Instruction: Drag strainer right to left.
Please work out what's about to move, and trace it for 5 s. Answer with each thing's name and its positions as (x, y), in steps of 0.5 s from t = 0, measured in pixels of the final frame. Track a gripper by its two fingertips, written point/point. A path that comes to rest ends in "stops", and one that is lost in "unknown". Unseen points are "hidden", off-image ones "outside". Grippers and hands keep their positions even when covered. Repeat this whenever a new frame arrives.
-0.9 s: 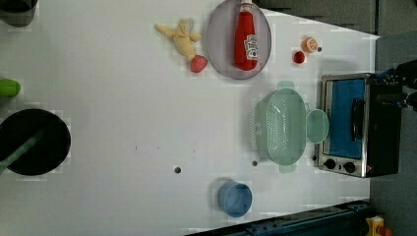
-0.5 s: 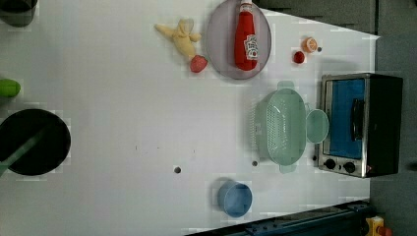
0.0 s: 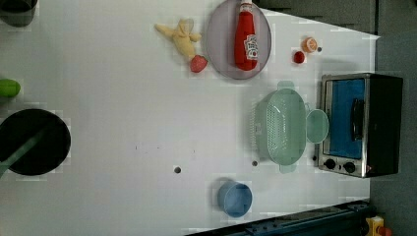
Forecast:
green strainer: (281, 127) (281, 127) (281, 127) (281, 127) (273, 128) (255, 128) (235, 133) (219, 131) (203, 134) (187, 136) (169, 136)
robot gripper: outside (295, 125)/(310, 150) (270, 121)/(277, 147) (267, 113)/(268, 140) (259, 116)/(261, 141) (242, 117)/(243, 143) (219, 121)/(220, 148) (200, 120)/(201, 148) (181, 122)/(182, 152) (161, 125)/(163, 156) (144, 123)/(145, 156)

